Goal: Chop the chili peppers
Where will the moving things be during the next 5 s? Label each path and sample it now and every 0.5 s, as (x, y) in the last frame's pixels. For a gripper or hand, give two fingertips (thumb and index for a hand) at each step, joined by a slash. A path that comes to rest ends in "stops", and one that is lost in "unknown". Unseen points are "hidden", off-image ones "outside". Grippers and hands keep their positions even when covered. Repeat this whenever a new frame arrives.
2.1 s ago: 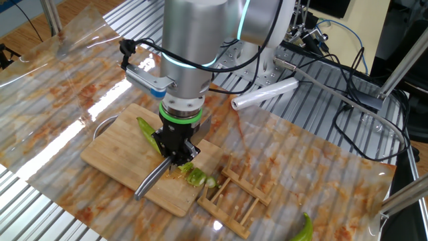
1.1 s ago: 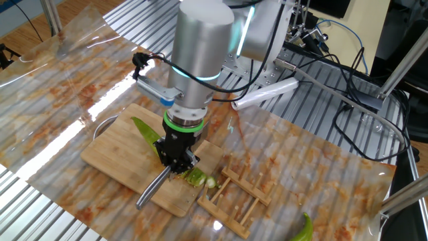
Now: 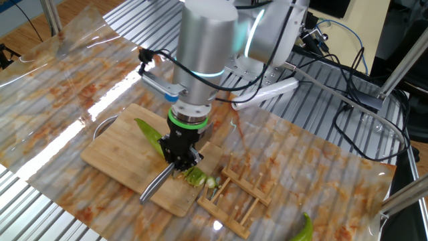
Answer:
steel knife: (180, 159) (179, 159) (178, 164) (181, 162) (178, 165) (175, 169) (176, 168) (179, 166) (180, 165) stops
gripper: (175, 173)/(175, 173) (174, 176)/(174, 175) (174, 177)/(173, 177) (175, 177)/(175, 177) (172, 179)/(171, 179) (167, 187)/(166, 186) (170, 182)/(170, 182) (173, 181)/(173, 181) (173, 180)/(173, 179) (176, 177)/(176, 177) (174, 179)/(173, 179)

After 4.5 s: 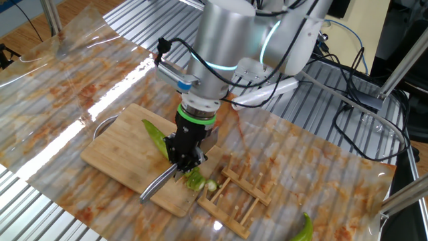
steel knife: (183, 161) (181, 163) (179, 165) (177, 162) (175, 157) (175, 155) (175, 154) (175, 152) (174, 152) (169, 154) (163, 156)
long green chili pepper: (163, 145) (162, 145) (160, 145) (161, 145) (160, 145) (160, 145) (160, 145) (160, 145) (159, 144) (157, 144) (154, 143)
green chili chunk: (189, 171) (187, 172) (186, 173) (186, 173) (185, 171) (185, 171) (185, 171) (185, 171) (184, 171) (180, 171) (176, 172)
gripper: (176, 177)/(176, 177) (174, 179)/(173, 179) (172, 181)/(172, 181) (172, 179)/(172, 179) (171, 174)/(171, 174) (169, 172)/(169, 172) (170, 170)/(170, 170) (170, 168)/(170, 168) (171, 167)/(170, 167) (172, 165)/(172, 164) (175, 166)/(175, 166)

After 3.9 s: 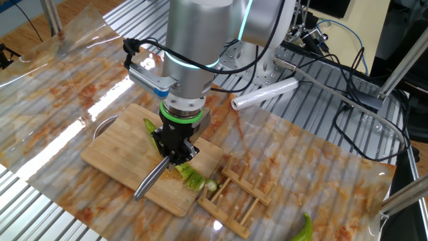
steel knife: (175, 152) (170, 154) (164, 155) (159, 157) (154, 159) (148, 161) (143, 162) (137, 164) (132, 166) (126, 167) (124, 165)
long green chili pepper: (160, 145) (157, 144) (154, 143) (152, 143) (149, 142) (146, 141) (143, 141) (141, 140) (138, 139) (135, 139) (133, 137)
wooden cutting board: (152, 159) (149, 158) (146, 158) (143, 158) (139, 157) (136, 157) (133, 157) (130, 157) (126, 156) (123, 156) (121, 154)
green chili chunk: (185, 171) (181, 171) (176, 172) (172, 172) (168, 172) (164, 173) (160, 173) (156, 174) (152, 174) (148, 175) (145, 173)
green chili slices: (195, 182) (194, 182) (193, 183) (192, 183) (191, 183) (190, 184) (189, 184) stops
gripper: (170, 168)/(170, 167) (173, 165)/(172, 165) (174, 164)/(173, 164) (174, 174)/(174, 173) (172, 175)/(172, 175) (168, 178)/(167, 178) (157, 181)/(157, 181) (146, 183)/(146, 183) (132, 183)/(132, 182) (122, 180)/(122, 180) (116, 177)/(116, 177)

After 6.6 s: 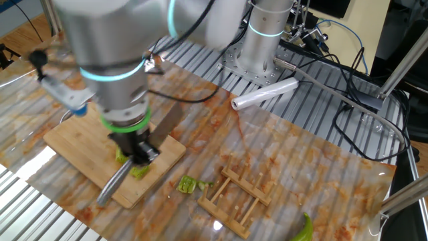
steel knife: (142, 151) (166, 144) (157, 150) (149, 152) (142, 153) (137, 154) (138, 150) (141, 144) (133, 156) (136, 150) (134, 156)
long green chili pepper: (127, 135) (127, 135) (127, 135) (127, 135) (127, 135) (127, 135) (127, 135) (131, 133) (138, 130) stops
green chili chunk: (139, 169) (139, 169) (139, 169) (139, 169) (139, 169) (139, 169) (139, 169) (144, 167) (149, 165) stops
human hand: outside outside outside outside outside outside (113, 207)/(126, 193) (125, 208)/(136, 193) (96, 188)/(104, 172) (96, 182)/(106, 167) (56, 151)/(69, 140)
gripper: (140, 166)/(139, 165) (165, 159)/(164, 159) (156, 167)/(155, 167) (141, 165)/(141, 165) (136, 166)/(135, 165) (134, 171)/(134, 170) (133, 173)/(133, 172) (139, 160)/(139, 160) (130, 177)/(129, 177) (137, 167)/(137, 167) (135, 175)/(134, 175)

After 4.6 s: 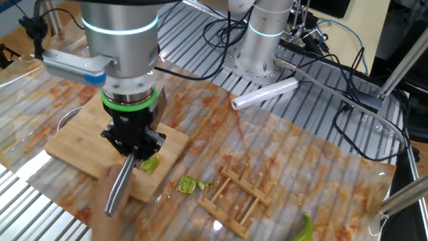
steel knife: (137, 147) (134, 158) (135, 154) (136, 150) (136, 147) (134, 144) (135, 142) (133, 151) (133, 152) (136, 157) (136, 160)
long green chili pepper: (139, 130) (139, 130) (145, 133) (150, 137) (154, 139) stops
wooden cutting board: (118, 148) (118, 148) (125, 151) (133, 153) (139, 155) stops
green chili chunk: (150, 164) (150, 164) (157, 166) (165, 169) (170, 170) stops
green chili slices: (187, 185) (187, 185) (189, 186) (192, 186) (194, 187) stops
chili stem end: (204, 185) (204, 185) (207, 186) (210, 186) stops
human hand: (98, 181)/(108, 167) (45, 143)/(59, 133) (54, 143)/(72, 136) (63, 143)/(86, 139) (61, 160)/(82, 154) (49, 185)/(64, 174) outside (90, 205)/(107, 206) (94, 205)/(106, 209) (99, 211)/(110, 215) (84, 228)/(97, 236)
gripper: (137, 166)/(137, 166) (136, 178)/(135, 178) (142, 166)/(142, 166) (138, 170)/(137, 170) (137, 165)/(136, 165) (136, 158)/(136, 157) (134, 158)/(134, 158) (132, 166)/(132, 166) (137, 166)/(137, 166) stops

